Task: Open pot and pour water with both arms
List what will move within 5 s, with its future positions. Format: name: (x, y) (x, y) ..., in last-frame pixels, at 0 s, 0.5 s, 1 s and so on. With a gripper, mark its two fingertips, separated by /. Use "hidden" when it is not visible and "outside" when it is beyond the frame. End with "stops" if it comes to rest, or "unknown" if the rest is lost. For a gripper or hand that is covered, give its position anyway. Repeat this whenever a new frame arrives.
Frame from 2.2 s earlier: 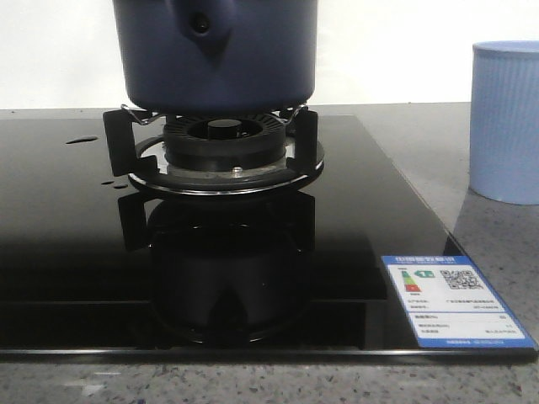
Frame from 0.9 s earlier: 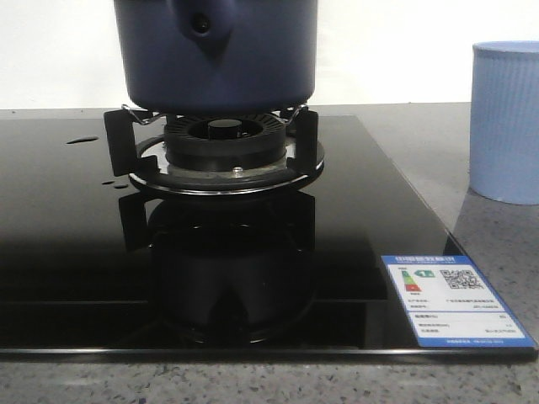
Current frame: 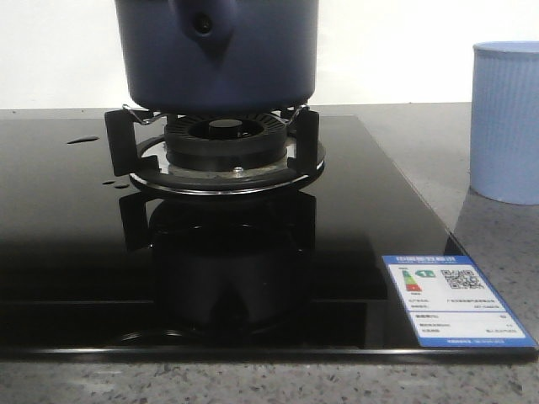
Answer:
light blue ribbed cup: (507, 122) (507, 122) (507, 122) (507, 122) (507, 122) (507, 122) (505, 121) (503, 121) (501, 121) (483, 47) hidden
right gripper: outside outside outside outside outside (515, 90)/(510, 78) (490, 97)/(491, 84) (477, 103)/(481, 89) (471, 112)/(477, 97) (452, 20)/(461, 15) outside

